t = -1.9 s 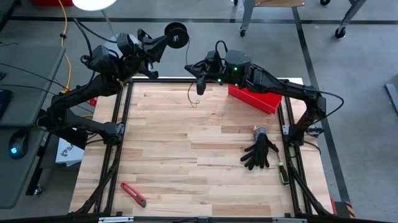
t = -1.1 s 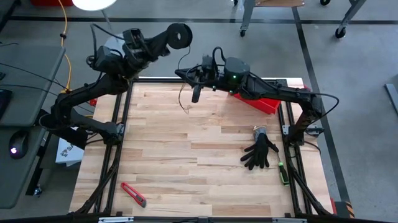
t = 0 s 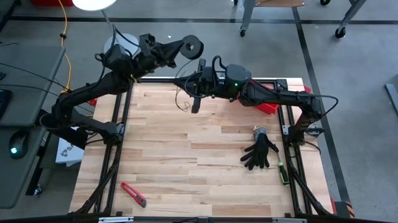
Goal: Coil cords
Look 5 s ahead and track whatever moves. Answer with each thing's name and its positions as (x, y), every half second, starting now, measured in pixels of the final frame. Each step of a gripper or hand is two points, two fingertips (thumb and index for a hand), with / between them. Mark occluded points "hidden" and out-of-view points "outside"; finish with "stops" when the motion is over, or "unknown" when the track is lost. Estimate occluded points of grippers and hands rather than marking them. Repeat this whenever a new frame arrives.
black wire spool: (192, 47) (189, 46) (186, 44) (183, 37) (184, 30) (184, 37) (182, 45) (176, 44) (170, 43) (172, 46) (173, 48)
robot's left gripper: (183, 42)/(183, 42) (182, 42)/(182, 42) (178, 39)/(178, 39) (176, 34)/(176, 34) (176, 25)/(176, 25) (178, 31)/(178, 31) (175, 40)/(175, 41) (171, 42)/(171, 42) (163, 41)/(163, 41) (164, 43)/(164, 43) (166, 45)/(166, 45)
robot's right gripper: (173, 80)/(173, 80) (177, 82)/(177, 82) (184, 80)/(184, 80) (186, 81)/(186, 81) (185, 83)/(185, 83) (182, 85)/(184, 81) (184, 84)/(186, 80) (184, 83)/(186, 79) (184, 82)/(186, 78) (186, 82)/(188, 77) (190, 79)/(192, 74)

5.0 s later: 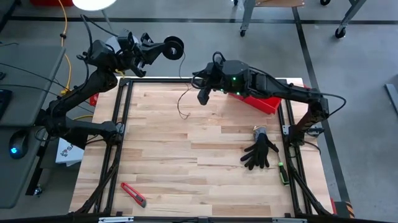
black wire spool: (173, 48) (173, 48) (173, 48) (173, 49) (174, 50) (174, 51) (175, 52) (175, 55) stops
human hand: outside outside outside outside outside outside outside outside (372, 25)/(368, 27) (371, 40)/(368, 41) (370, 60)/(368, 58)
robot's left gripper: (166, 45)/(166, 45) (166, 45)/(166, 45) (166, 45)/(166, 45) (167, 46)/(167, 46) (167, 47)/(167, 47) (168, 48)/(168, 48) (168, 48)/(168, 48) (169, 52)/(169, 52) stops
robot's right gripper: (190, 79)/(192, 74) (197, 75)/(199, 71) (209, 74)/(212, 70) (219, 80)/(223, 76) (225, 81)/(228, 79) stops

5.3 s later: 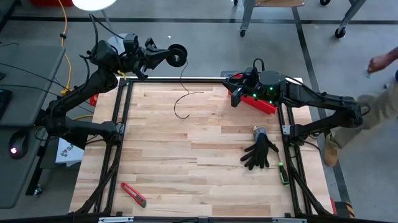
human hand: (369, 72)/(368, 69) (370, 108)/(367, 104) (393, 131)/(391, 128) outside outside outside outside outside outside outside outside
robot's right gripper: (223, 83)/(225, 80) (222, 83)/(225, 80) (222, 84)/(225, 81) (221, 83)/(224, 80) (212, 82)/(214, 78) (193, 87)/(195, 84) (193, 88)/(194, 85) (192, 93)/(193, 90) stops

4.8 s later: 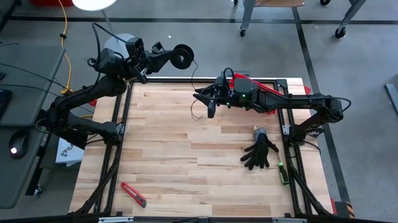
black wire spool: (182, 56) (182, 57) (182, 56) (182, 56) (184, 56) (187, 57) (187, 58) (187, 58) (186, 58) (188, 59) (190, 63)
robot's left gripper: (174, 52)/(174, 52) (174, 53)/(174, 53) (174, 52)/(174, 52) (174, 51)/(174, 52) (176, 51)/(176, 51) (180, 54)/(180, 54) (179, 53)/(179, 53) (180, 54)/(180, 54) (179, 53)/(178, 53) (181, 54)/(181, 54) (184, 57)/(183, 57)

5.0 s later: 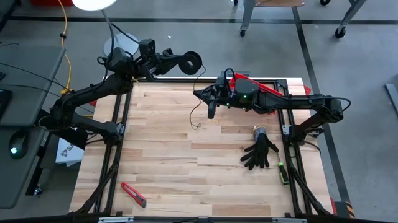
black wire spool: (190, 63) (191, 63) (191, 64) (191, 63) (191, 63) (191, 65) (192, 65) (194, 64) (197, 60) (201, 55) (208, 51)
robot's left gripper: (184, 57)/(183, 57) (184, 56)/(183, 56) (184, 57)/(184, 57) (184, 56)/(184, 56) (184, 56)/(184, 56) (184, 58)/(184, 58) (185, 58)/(185, 58) (187, 54)/(187, 54) (190, 58)/(190, 58) (196, 46)/(196, 46) (205, 44)/(204, 44)
robot's right gripper: (193, 93)/(193, 93) (193, 93)/(193, 93) (193, 94)/(193, 94) (193, 94)/(193, 94) (193, 94)/(193, 94) (193, 96)/(193, 96) (192, 95)/(192, 95) (191, 98)/(191, 98) (201, 101)/(201, 101) (196, 101)/(196, 101) (193, 88)/(193, 88)

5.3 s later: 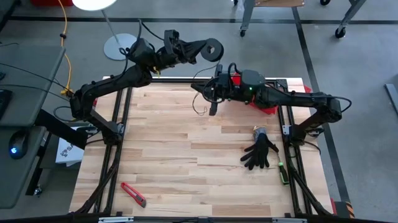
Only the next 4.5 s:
black wire spool: (212, 50) (209, 49) (200, 44) (182, 34) (181, 46) (190, 60) (195, 64) (196, 64) (199, 64) (201, 63)
robot's left gripper: (205, 42)/(205, 42) (203, 38)/(203, 38) (198, 33)/(198, 33) (181, 25)/(181, 25) (181, 41)/(181, 41) (190, 55)/(190, 55) (196, 59)/(196, 60) (197, 61)/(197, 61) (187, 55)/(187, 58) (190, 62)/(189, 68)
robot's right gripper: (191, 85)/(191, 85) (184, 95)/(184, 95) (184, 96)/(186, 89) (190, 96)/(192, 88) (199, 82)/(200, 73) (200, 74)/(202, 66) (200, 75)/(201, 67) (201, 70)/(201, 70) (205, 67)/(205, 67) (204, 70)/(204, 70)

